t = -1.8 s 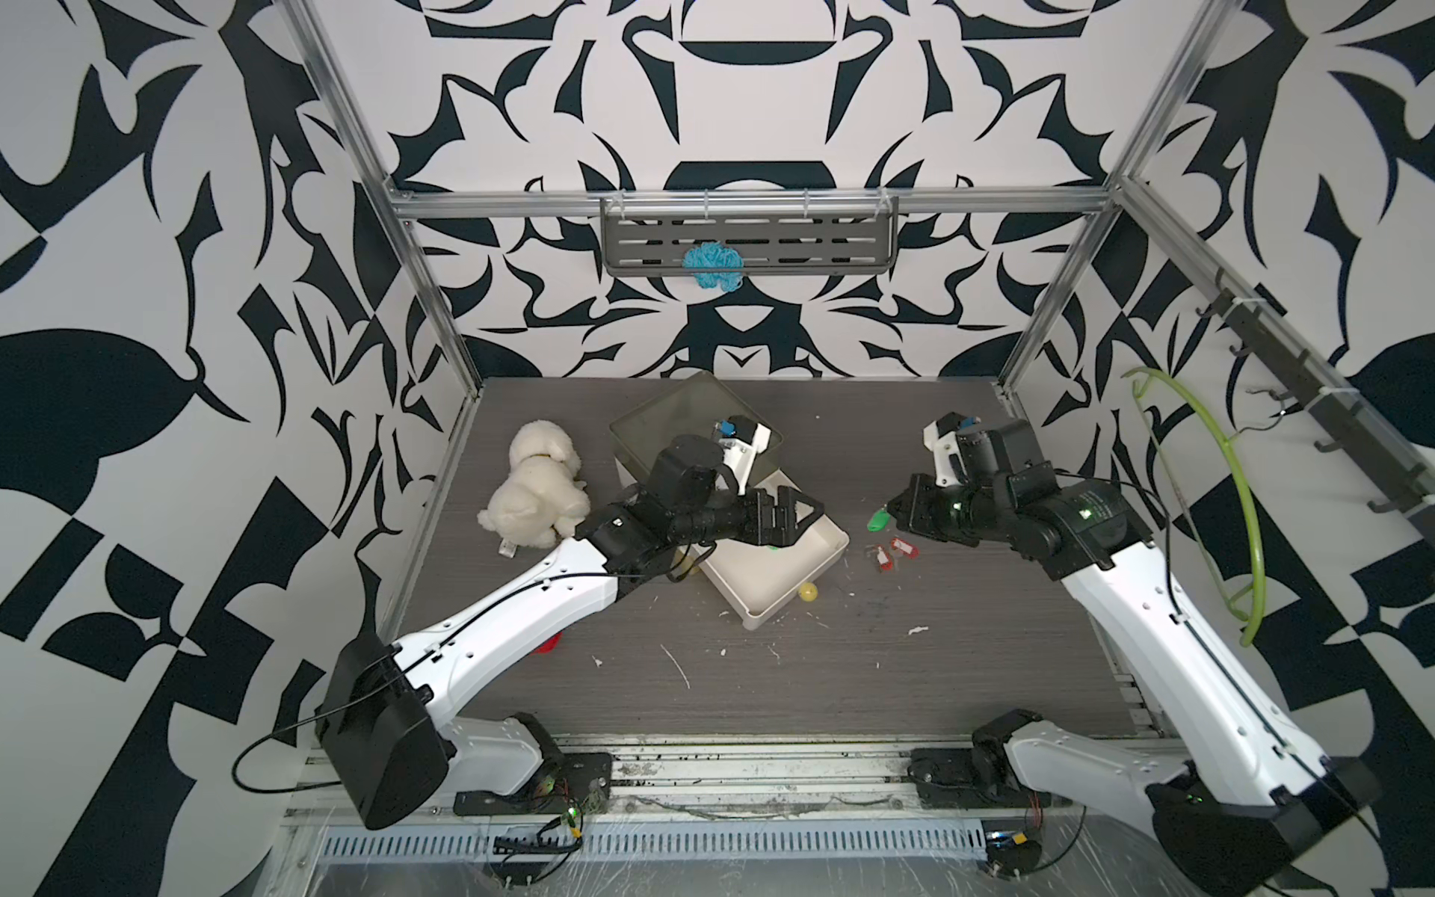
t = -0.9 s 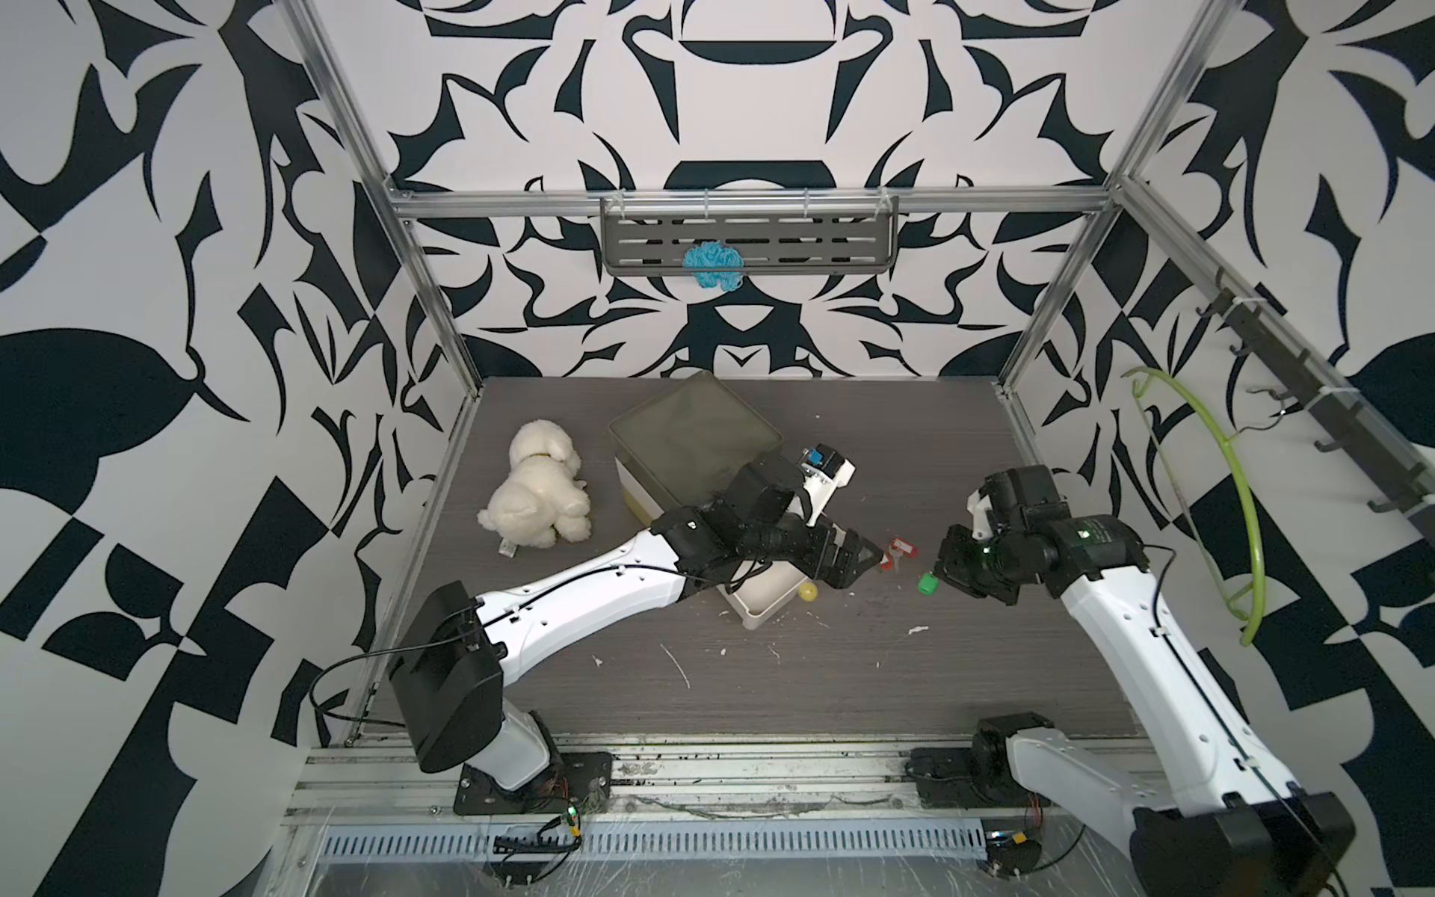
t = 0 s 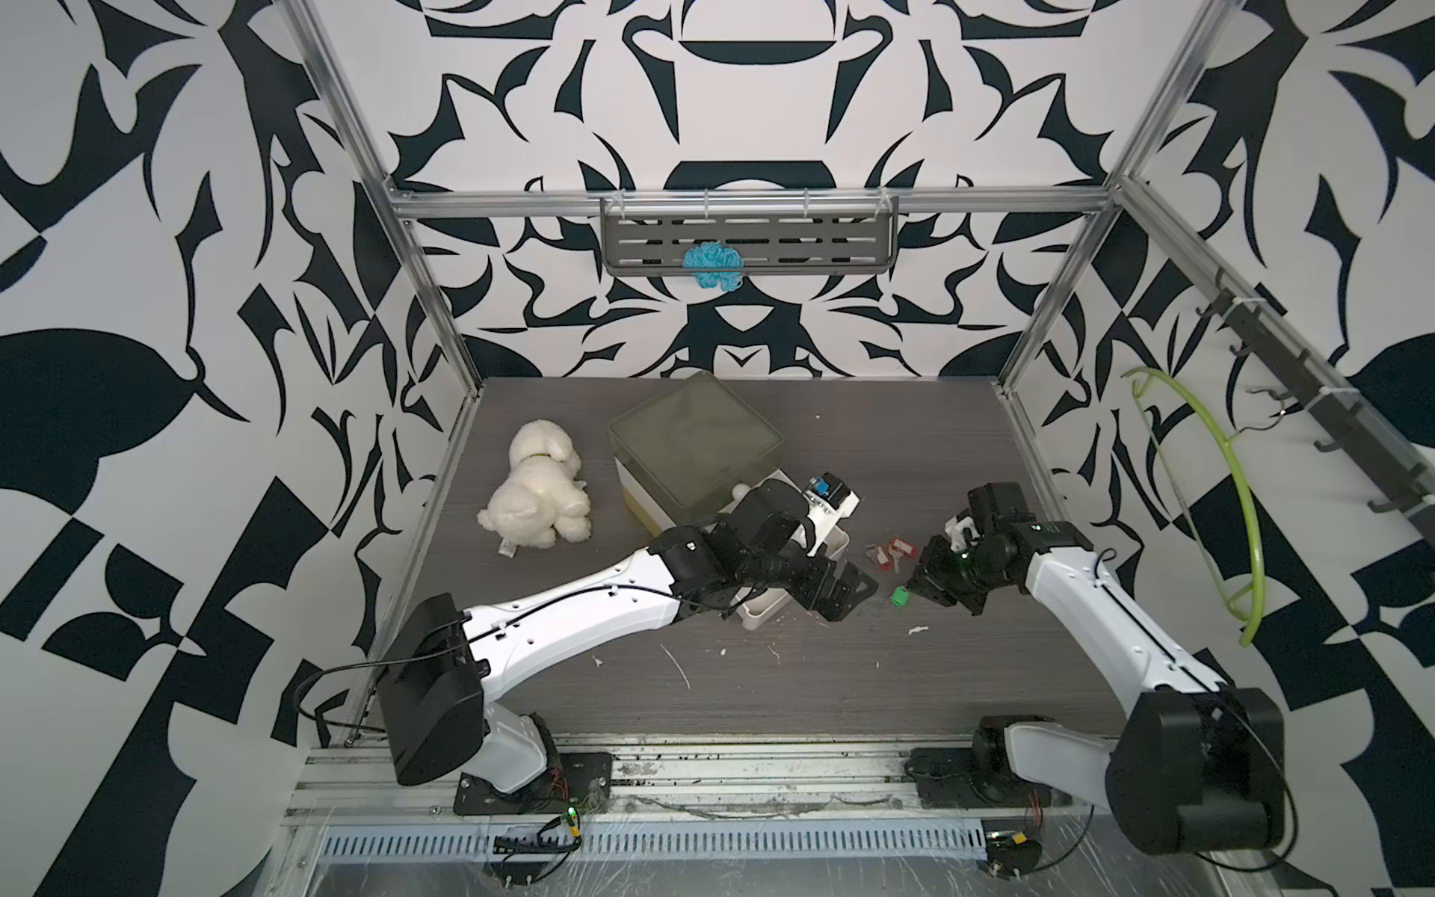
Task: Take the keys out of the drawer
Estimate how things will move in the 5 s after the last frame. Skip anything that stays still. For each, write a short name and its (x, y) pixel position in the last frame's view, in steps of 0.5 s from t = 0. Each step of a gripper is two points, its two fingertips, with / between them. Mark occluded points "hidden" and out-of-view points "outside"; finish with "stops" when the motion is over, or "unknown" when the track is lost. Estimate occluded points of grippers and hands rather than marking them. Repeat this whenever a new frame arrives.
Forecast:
robot's left gripper: (828, 551)/(876, 589) (813, 550)/(862, 589) (806, 552)/(857, 590) (792, 556)/(843, 595) (790, 556)/(841, 593) (779, 553)/(833, 587) (743, 542)/(802, 564) (702, 558)/(762, 568) (677, 569)/(735, 571) (666, 568)/(724, 569) (654, 572)/(712, 573)
robot's right gripper: (909, 586)/(911, 587) (915, 586)/(916, 587) (922, 574)/(923, 575) (922, 575)/(924, 576) (920, 567)/(931, 577) (924, 537)/(940, 552) (878, 494)/(896, 508) (812, 493)/(830, 499) (762, 522)/(780, 522) (753, 534)/(769, 530) (752, 536)/(770, 530)

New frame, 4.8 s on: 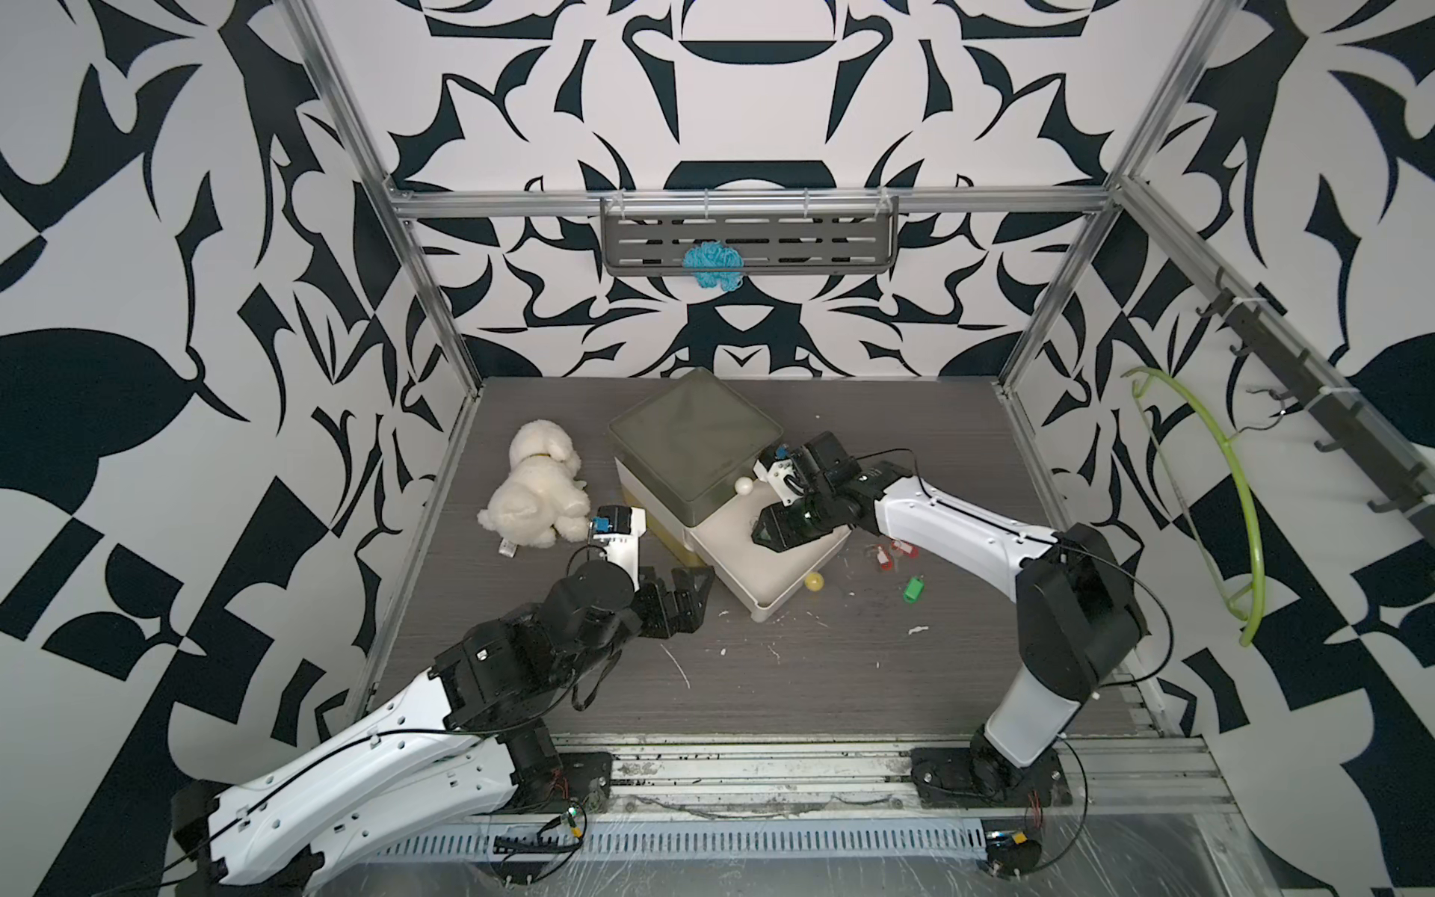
robot's right gripper: (752, 539)/(768, 534) (760, 521)/(778, 517) (765, 507)/(782, 517) (770, 509)/(777, 514) (781, 523)/(785, 525) (773, 536)/(775, 537) (776, 524)/(792, 531) stops

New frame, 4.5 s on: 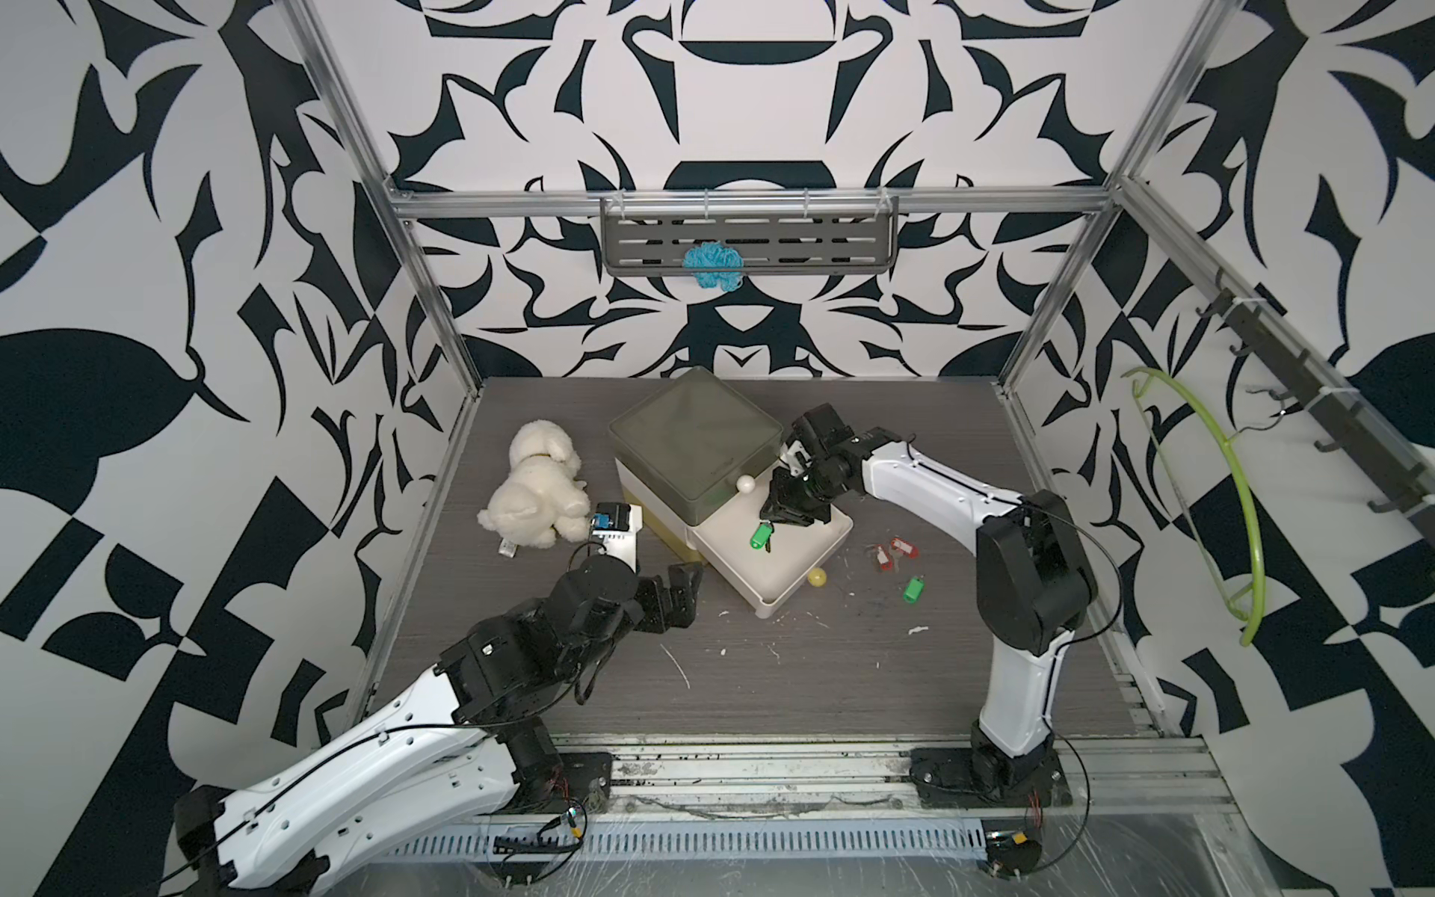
key with green tag: (762, 536) (771, 519) (779, 502) (796, 492) (849, 505) (906, 552) (934, 593) (924, 615) stops
robot's left gripper: (640, 564)/(701, 567) (637, 563)/(698, 565) (649, 561)/(710, 564) (684, 547)/(744, 553) (717, 546)/(774, 552) (738, 543)/(795, 549) (768, 555)/(827, 567) (805, 577)/(865, 600) (821, 587)/(879, 620) stops
robot's right gripper: (759, 516)/(770, 520) (767, 517)/(769, 518) (775, 498)/(776, 498) (800, 474)/(801, 475) (855, 485)/(856, 486) (920, 537)/(922, 538) (945, 580)/(947, 581) (935, 603)/(937, 604) (921, 611)/(922, 612) (922, 609)/(923, 610) (931, 603)/(932, 604)

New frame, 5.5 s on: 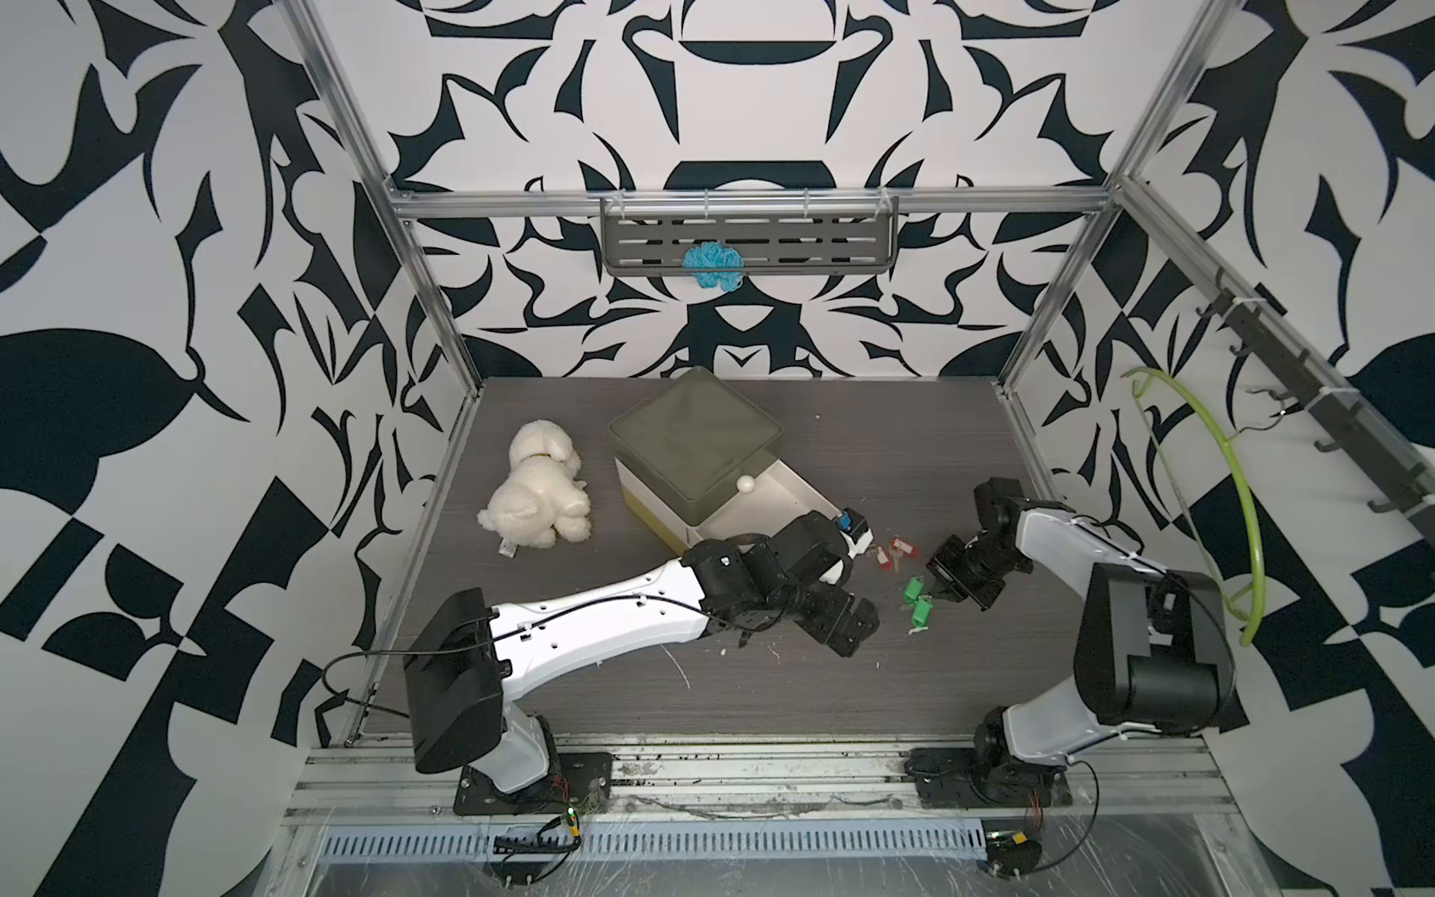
white drawer with yellow knob: (771, 536) (771, 536) (771, 536) (771, 536) (771, 536) (771, 536) (771, 536) (769, 534) (756, 520) (741, 505) (727, 493)
robot's left gripper: (823, 587)/(877, 628) (822, 585)/(876, 626) (810, 582)/(865, 621) (767, 557)/(827, 591) (657, 511)/(717, 512) (659, 459)/(712, 443) (680, 462)/(727, 440) stops
robot's right gripper: (932, 593)/(933, 595) (930, 594)/(934, 598) (928, 572)/(942, 586) (912, 526)/(940, 561) (882, 505)/(907, 534) (863, 574)/(877, 588) (845, 579)/(857, 591) (823, 561)/(835, 573) (805, 540)/(815, 552) (795, 535)/(804, 548) (782, 520)/(790, 533)

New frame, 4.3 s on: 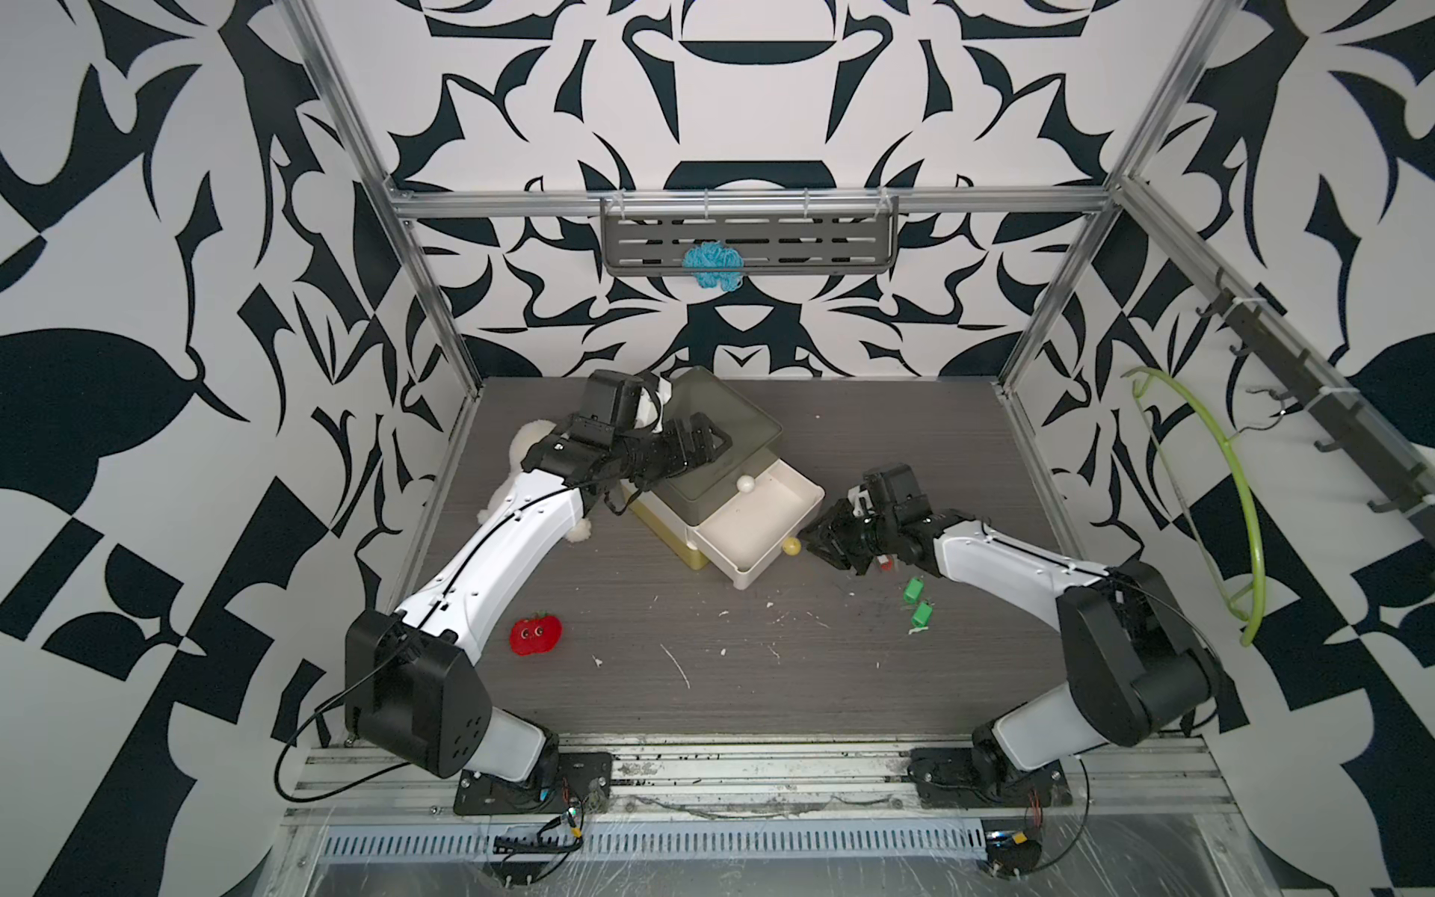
white drawer with yellow knob: (747, 509) (733, 498) (719, 487) (707, 477) stops
robot's left gripper: (686, 464)/(731, 443) (681, 464)/(727, 445) (666, 473)/(714, 457) (641, 511)/(691, 498) (637, 533)/(687, 518) (637, 533)/(687, 517) (632, 527)/(682, 513) (653, 468)/(700, 454) (677, 456)/(719, 440) stops
robot's right gripper: (799, 535)/(808, 548) (788, 529)/(796, 542) (773, 514)/(781, 527) (755, 505)/(763, 518) (752, 509)/(760, 522) (756, 499)/(763, 511) (759, 497)/(769, 514) (773, 504)/(790, 528) (749, 524)/(762, 542) (737, 523)/(747, 538) (735, 525)/(743, 537)

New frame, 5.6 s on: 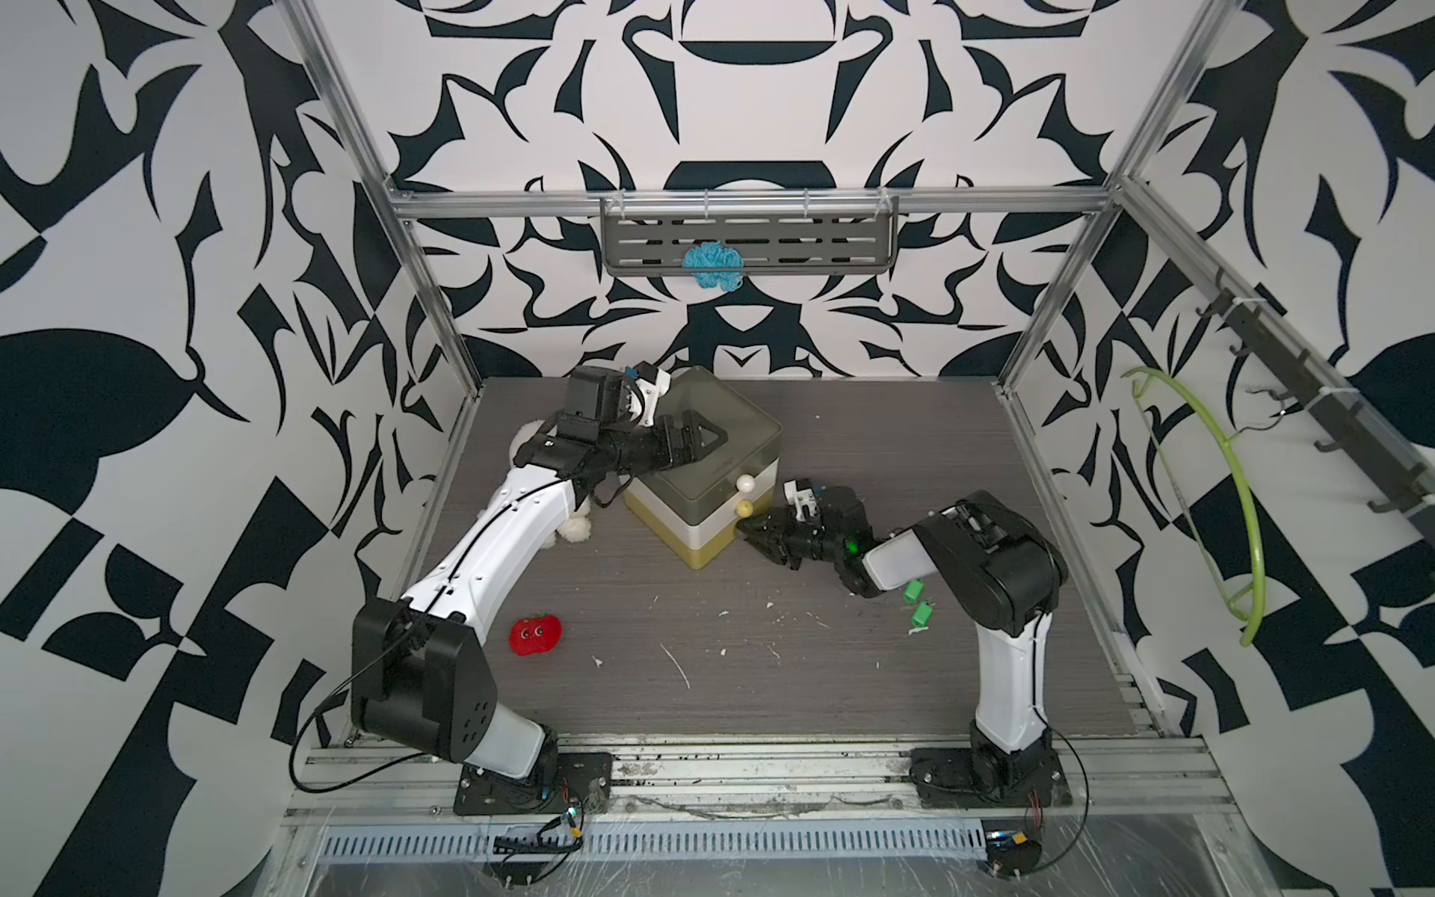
yellow drawer: (702, 498) (718, 511) (733, 525) (749, 538) (755, 544) (762, 549) stops
robot's left gripper: (685, 452)/(724, 437) (684, 451)/(724, 436) (684, 450)/(723, 436) (684, 449)/(723, 435) (684, 447)/(723, 434) (684, 444)/(724, 431) (684, 442)/(724, 429) (683, 443)/(722, 427) (645, 441)/(690, 430) (618, 499)/(667, 484) (610, 514)/(661, 499)
robot's right gripper: (738, 527)/(743, 537) (755, 541)/(761, 550) (772, 557)/(779, 566) (790, 568)/(797, 577) (804, 579)/(811, 587) (811, 581)/(819, 588) (824, 603)/(837, 616) (832, 563)/(850, 572) (805, 543)/(829, 550) (793, 540)/(825, 555) (784, 546)/(810, 560)

